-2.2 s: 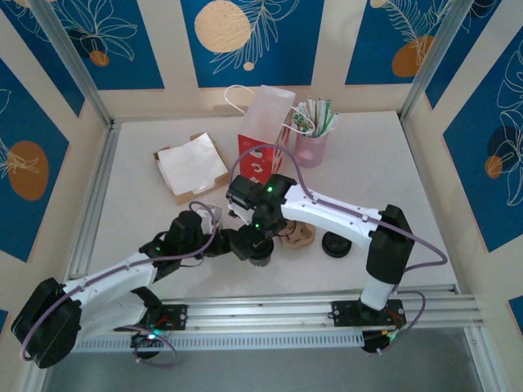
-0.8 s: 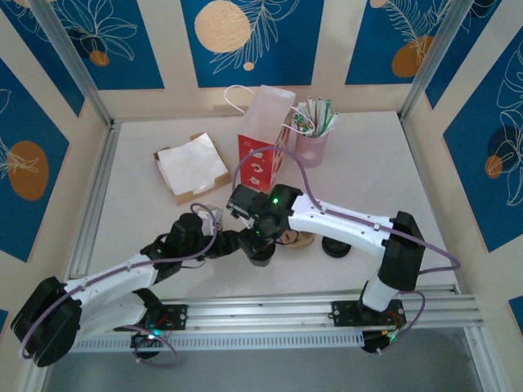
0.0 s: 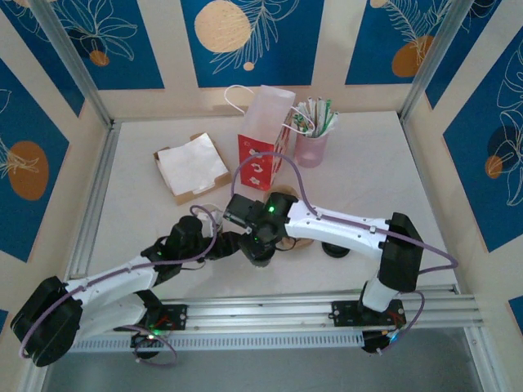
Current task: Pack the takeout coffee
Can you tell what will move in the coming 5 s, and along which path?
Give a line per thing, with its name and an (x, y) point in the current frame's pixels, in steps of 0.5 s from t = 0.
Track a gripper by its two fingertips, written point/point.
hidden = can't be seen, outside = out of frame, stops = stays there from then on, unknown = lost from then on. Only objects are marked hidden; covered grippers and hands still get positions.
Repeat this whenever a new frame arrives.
cardboard tray of white napkins: (192, 167) (192, 167) (192, 167) (192, 167) (192, 167) (192, 167) (192, 167) (192, 166) (188, 169) (186, 171) (183, 175)
robot's left gripper: (239, 244)/(246, 241) (239, 244)/(246, 242) (236, 246)/(246, 242) (222, 223)/(240, 221) (181, 200)/(210, 197) (164, 185)/(195, 182) (162, 199)/(185, 192) (158, 197)/(177, 188) (144, 204)/(163, 194) (142, 194)/(164, 182) (137, 205)/(157, 193)
robot's right gripper: (252, 251)/(264, 241) (254, 250)/(267, 241) (255, 246)/(270, 236) (269, 221)/(298, 206) (307, 211)/(338, 203) (303, 214)/(332, 213) (297, 215)/(324, 215) (292, 215)/(319, 216) stops

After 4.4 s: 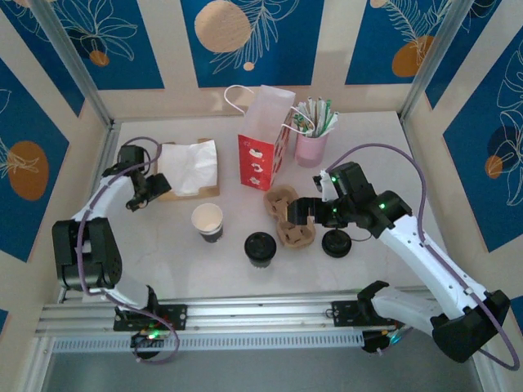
cardboard tray of white napkins: (187, 170) (184, 174) (180, 178) stops
red paper bag: (265, 137) (265, 137) (265, 137) (265, 137) (265, 137) (263, 136) (252, 149) (242, 162) (231, 167) stops
robot's left gripper: (142, 202)/(164, 189) (142, 200)/(162, 188) (129, 215)/(148, 201) (139, 166)/(164, 154) (221, 117)/(240, 117) (234, 126)/(241, 126) (231, 136)/(231, 136) (225, 161)/(225, 161) (208, 173)/(208, 173) (204, 180)/(213, 175) (189, 186)/(219, 173)
robot's right gripper: (289, 215)/(315, 216) (290, 215)/(316, 217) (291, 214)/(317, 216) (294, 204)/(321, 209) (297, 203)/(324, 208) (300, 209)/(323, 213) (299, 209)/(325, 213) (298, 208)/(325, 213) (286, 217)/(308, 214) (284, 215)/(301, 210) (280, 213)/(295, 208)

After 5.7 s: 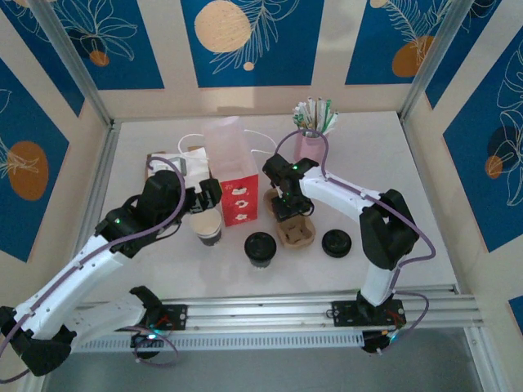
brown pulp cup carrier: (289, 216) (289, 216) (289, 216) (289, 216) (289, 216) (289, 216) (295, 213) (302, 208) (308, 195) (314, 166) (300, 154)
robot's left gripper: (186, 192)/(215, 185) (185, 192)/(215, 185) (185, 192)/(215, 186) (185, 192)/(215, 186) (185, 193)/(215, 186) (185, 193)/(215, 186) (185, 193)/(215, 186) (185, 192)/(215, 186) (189, 177)/(220, 169) (211, 178)/(219, 176) (225, 188)/(229, 187)
robot's right gripper: (283, 217)/(296, 212) (282, 215)/(295, 210) (283, 216)/(295, 211) (283, 215)/(295, 211) (284, 216)/(296, 212) (285, 216)/(294, 213) (286, 215)/(295, 211) (292, 208)/(302, 206) (311, 196)/(322, 196) (314, 169)/(325, 169) (297, 156)/(307, 155)

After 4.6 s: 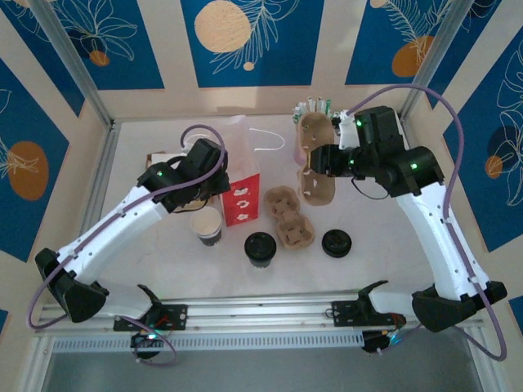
red paper bag: (235, 170) (241, 180) (244, 188) (242, 192) (241, 194) (241, 194) (242, 194) (243, 197) stops
brown pulp cup carrier: (315, 158) (296, 153) (277, 152) (254, 151) (239, 154) (238, 158) (242, 166) (244, 171) (242, 175) (241, 179) (243, 182)
robot's left gripper: (217, 181)/(222, 179) (227, 190)/(230, 189) (230, 204)/(234, 203) (205, 205)/(225, 198) (167, 192)/(201, 188) (165, 181)/(197, 173) (182, 175)/(202, 167) (189, 176)/(203, 170) stops
robot's right gripper: (311, 160)/(322, 160) (292, 155)/(302, 154) (276, 154)/(285, 153) (251, 151)/(260, 151) (236, 154)/(244, 154) (235, 159)/(243, 159) (237, 167)/(245, 168) (238, 171)/(246, 172) (237, 173)/(246, 173) (236, 179)/(244, 178) (237, 185)/(245, 184)

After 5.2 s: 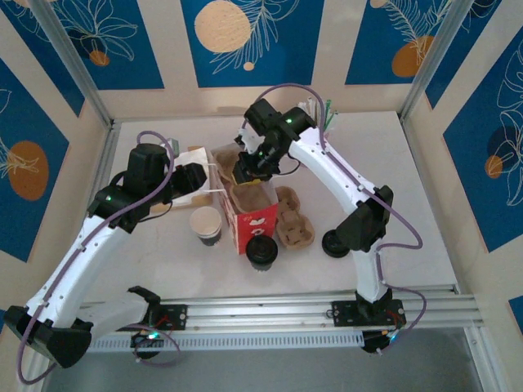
brown pulp cup carrier: (244, 182) (243, 183) (244, 188) (245, 192) (245, 195) (246, 198) (247, 204) (248, 206) stops
robot's right gripper: (238, 184)/(246, 183) (238, 185)/(247, 183) (241, 192)/(250, 188) (241, 197)/(249, 193) (241, 199)/(250, 195) (243, 204)/(251, 200) (243, 208)/(251, 204) (243, 211)/(251, 207) (241, 212)/(253, 206) (240, 213)/(255, 205) (235, 206)/(254, 196)

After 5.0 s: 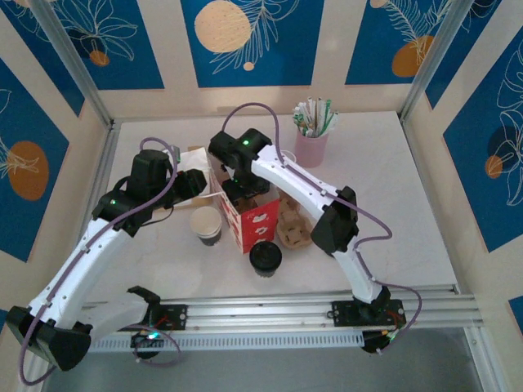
red paper bag: (245, 198) (245, 198) (245, 197) (244, 197) (244, 197) (244, 197) (244, 197) (244, 196) (242, 189) (241, 183) (241, 181)
brown pulp cup carrier: (247, 210) (247, 210) (247, 210) (247, 210) (247, 210) (247, 210) (247, 210) (247, 210) (245, 203) (244, 197) (244, 196)
robot's left gripper: (192, 182)/(202, 178) (190, 183)/(205, 177) (184, 179)/(206, 169) (171, 174)/(197, 163) (154, 176)/(179, 166) (152, 192)/(176, 183) (179, 220)/(193, 215) (206, 210)/(210, 208) (219, 196)/(222, 194) (216, 188)/(219, 186) (206, 184)/(213, 180)
robot's right gripper: (235, 206)/(254, 196) (230, 198)/(254, 187) (225, 191)/(250, 180) (223, 184)/(251, 171) (228, 175)/(258, 162) (258, 197)/(285, 181) (272, 229)/(292, 216) (270, 227)/(282, 220) (263, 221)/(273, 215) (259, 209)/(270, 203) (267, 212)/(282, 205)

